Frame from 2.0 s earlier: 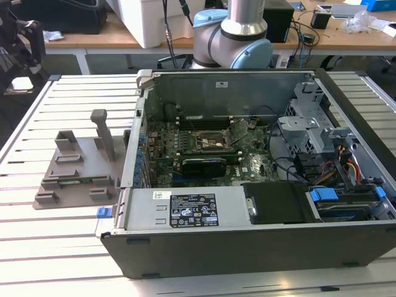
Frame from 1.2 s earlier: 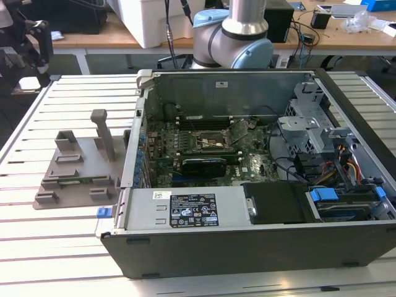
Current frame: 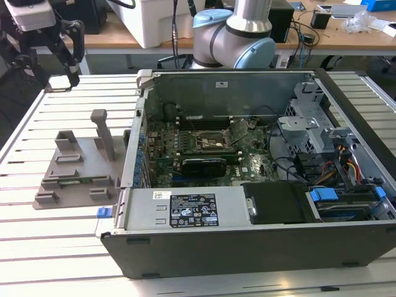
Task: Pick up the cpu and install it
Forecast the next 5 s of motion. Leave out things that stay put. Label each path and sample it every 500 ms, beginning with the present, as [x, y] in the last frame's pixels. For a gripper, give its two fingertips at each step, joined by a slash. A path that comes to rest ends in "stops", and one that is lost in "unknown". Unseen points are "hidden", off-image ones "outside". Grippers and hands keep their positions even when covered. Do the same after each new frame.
silver square CPU: [59, 84] [76, 83] [87, 83] [97, 83] [110, 82] [119, 82] [129, 82] [144, 81] [153, 80] [161, 80] [170, 85]
gripper: [77, 84]/[51, 86] [95, 84]/[69, 85] [105, 84]/[79, 85] [116, 83]/[90, 85] [126, 83]/[101, 85] [136, 83]/[111, 84] [145, 83]/[120, 84] [158, 82]/[134, 83] [167, 81]/[142, 83] [174, 81]/[149, 82] [184, 87]/[160, 88]

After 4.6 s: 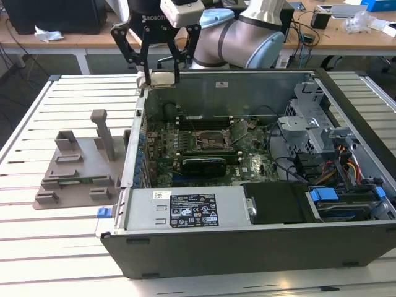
silver square CPU: [163, 80] [172, 86] [180, 92] [185, 95] [191, 98] [192, 101] [196, 106] [202, 109] [208, 110] [215, 113] [217, 116]
gripper: [176, 81]/[152, 83] [184, 87]/[161, 89] [191, 92]/[169, 93] [196, 95]/[174, 97] [201, 99]/[179, 100] [204, 102]/[182, 103] [207, 106]/[185, 107] [210, 110]/[189, 111] [218, 111]/[198, 112] [224, 113]/[204, 114] [226, 116]/[206, 117]

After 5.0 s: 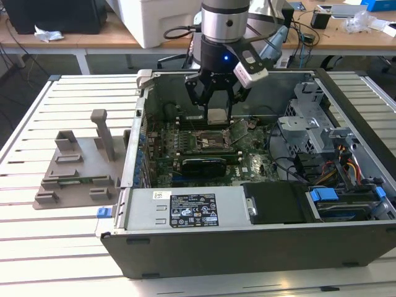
gripper: [226, 116]/[206, 117] [227, 120]/[208, 121] [226, 120]/[207, 122] [226, 120]/[207, 122] [227, 120]/[207, 122] [227, 121]/[207, 122] [226, 121]/[207, 121] [226, 122]/[207, 120] stops

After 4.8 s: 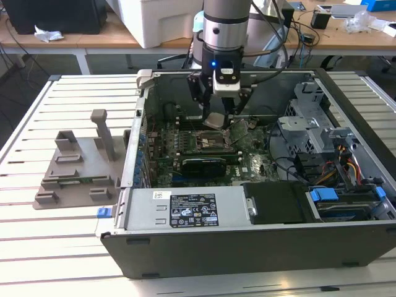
gripper: [225, 124]/[207, 118] [224, 125]/[207, 117] [223, 125]/[208, 117] [222, 126]/[208, 116] [221, 126]/[209, 116] [221, 126]/[209, 116] [220, 127]/[210, 115] stops

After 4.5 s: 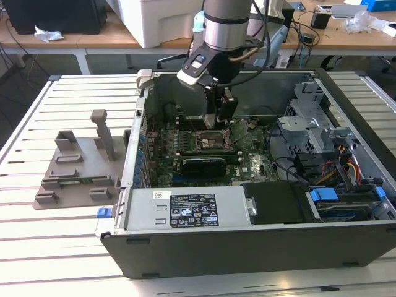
silver square CPU: [213, 121] [214, 121] [214, 121] [214, 121] [214, 121] [214, 121] [214, 122] [213, 124] [213, 126] [213, 128] [212, 131]
gripper: [218, 127]/[211, 115] [217, 127]/[212, 115] [217, 127]/[212, 115] [216, 127]/[212, 115] [216, 127]/[213, 115] [216, 127]/[213, 115] [216, 129]/[212, 116] [215, 130]/[212, 118] [215, 132]/[212, 120] [214, 136]/[211, 123] [214, 138]/[211, 125]

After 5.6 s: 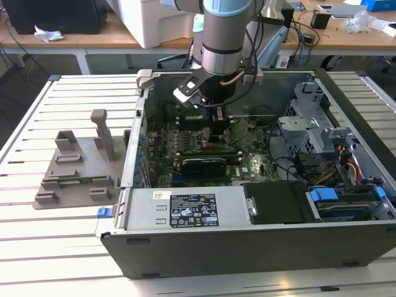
gripper: [213, 140]/[211, 128] [212, 143]/[210, 131] [212, 145]/[210, 133] [212, 146]/[210, 134] [212, 147]/[210, 135] [212, 142]/[210, 128] [211, 138]/[210, 135] [210, 138]/[210, 138] [210, 139]/[210, 139] [214, 140]/[214, 139] [216, 130]/[216, 130]

